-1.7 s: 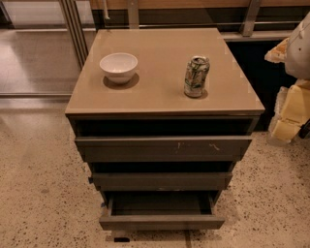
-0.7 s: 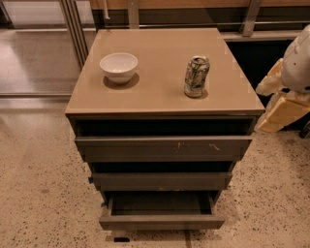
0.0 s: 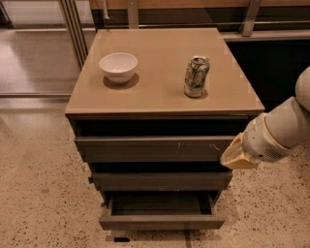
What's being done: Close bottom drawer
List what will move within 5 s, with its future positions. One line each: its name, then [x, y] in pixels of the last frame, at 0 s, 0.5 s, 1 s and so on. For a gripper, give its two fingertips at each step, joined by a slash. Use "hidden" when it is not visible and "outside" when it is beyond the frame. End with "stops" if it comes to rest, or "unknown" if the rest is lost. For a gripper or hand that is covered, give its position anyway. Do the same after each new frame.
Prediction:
robot gripper with yellow fingers: [221, 159]/[221, 163] [221, 161]/[221, 165] [215, 175]/[215, 179] [206, 196]/[206, 200] [197, 217]/[197, 221] [197, 220]/[197, 224] [197, 222]/[197, 226] [198, 226]/[198, 230] [198, 230]/[198, 233] [198, 232]/[198, 235] [197, 233]/[197, 237]

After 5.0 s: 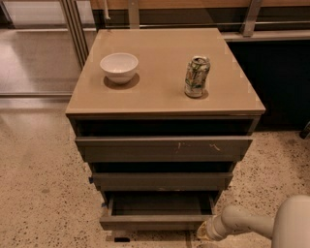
gray drawer: [162, 212] [162, 212] [162, 210] [162, 209] [162, 207] [162, 204] [162, 202] stops
robot gripper with yellow fingers: [197, 233]/[197, 237] [195, 231]/[196, 234] [192, 227]/[193, 231] [189, 223]/[189, 226] [187, 219]/[187, 222] [186, 215]/[186, 218] [186, 211]/[186, 214] [185, 209]/[185, 213] [185, 213]/[185, 217] [185, 218]/[185, 221] [185, 223]/[185, 227]

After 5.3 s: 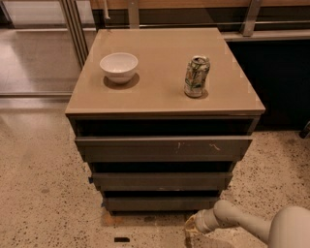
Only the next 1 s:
robot gripper with yellow fingers: [185, 225]/[185, 230] [185, 222]/[186, 234] [185, 218]/[187, 238]

